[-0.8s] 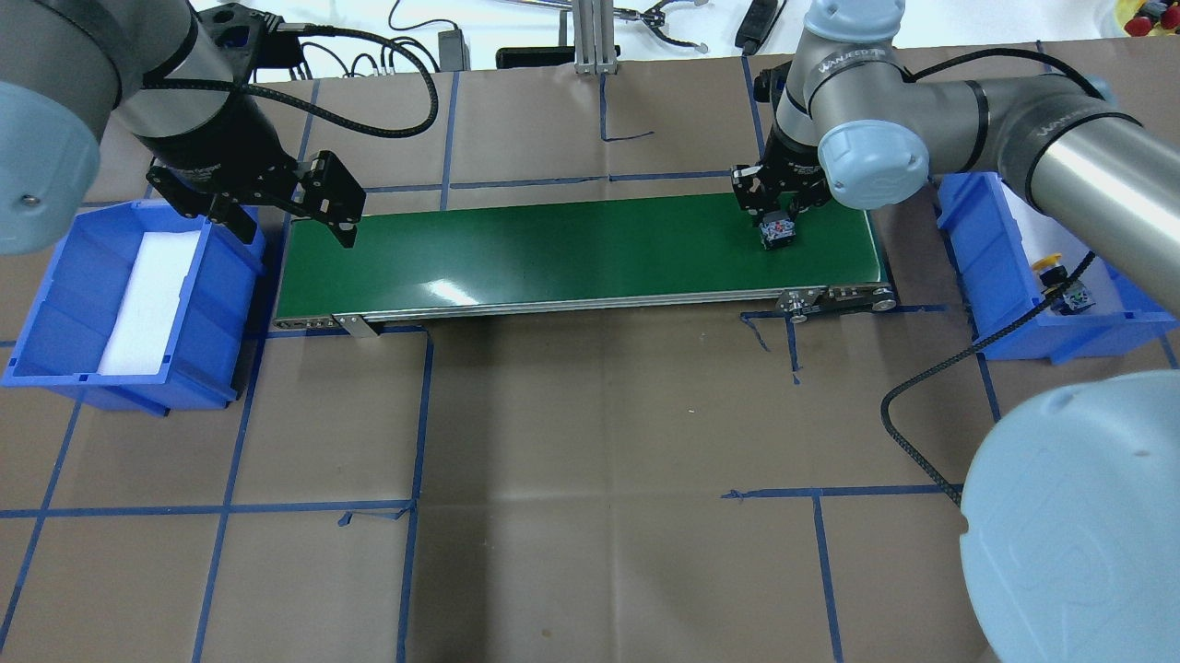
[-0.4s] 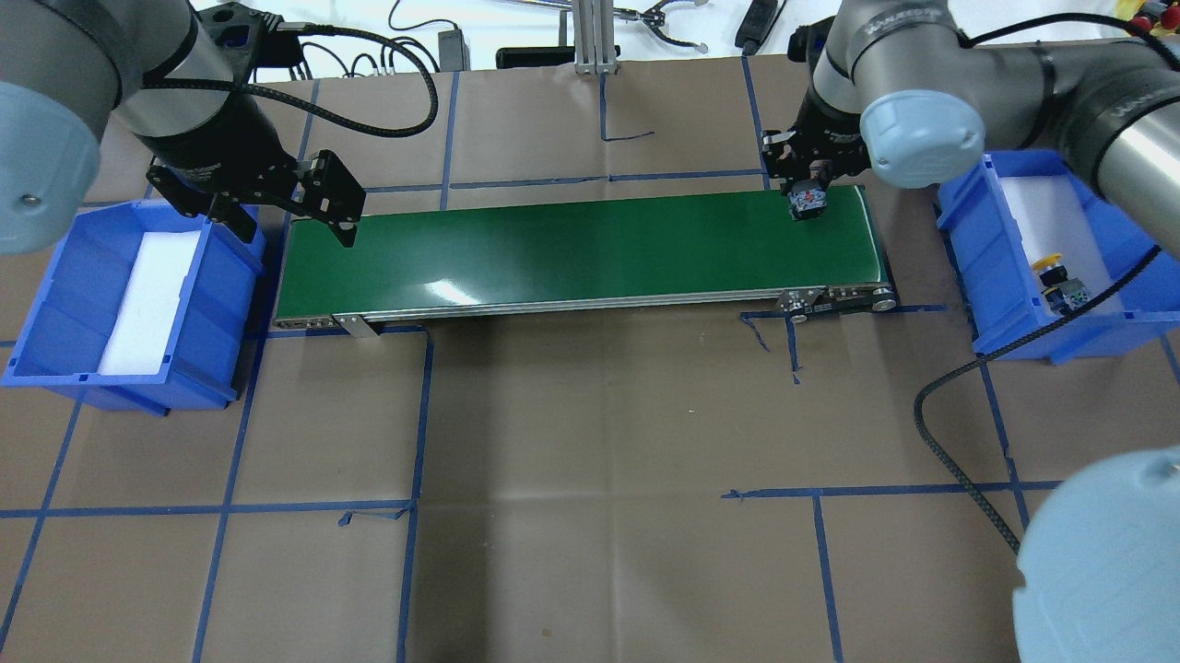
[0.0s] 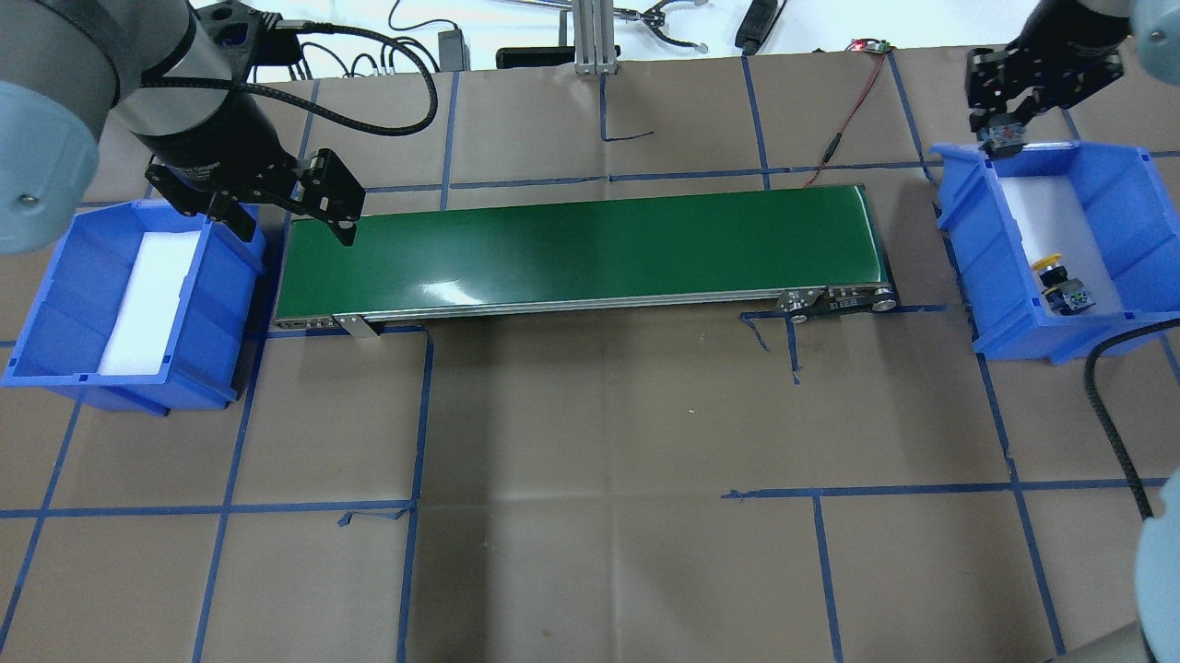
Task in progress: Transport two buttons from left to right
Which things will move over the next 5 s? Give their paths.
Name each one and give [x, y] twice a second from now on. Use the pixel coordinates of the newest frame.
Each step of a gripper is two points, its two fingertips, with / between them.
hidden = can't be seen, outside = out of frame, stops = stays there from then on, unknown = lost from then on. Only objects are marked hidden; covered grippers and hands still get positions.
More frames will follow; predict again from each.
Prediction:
red-capped black push button: [1001, 136] [1068, 164] [1063, 180] [1047, 194] [1032, 208] [1030, 206] [1021, 199] stops
robot's right gripper: [974, 125]/[1009, 126] [1054, 150]/[1088, 152] [1033, 173]/[1063, 174] [1016, 195]/[1044, 196] [1014, 203]/[1042, 204] [1010, 190]/[1055, 191] [1013, 167]/[1081, 168] [1057, 97]/[1137, 93] [985, 76]/[1073, 68] [827, 138]/[924, 136] [788, 252]/[889, 248]

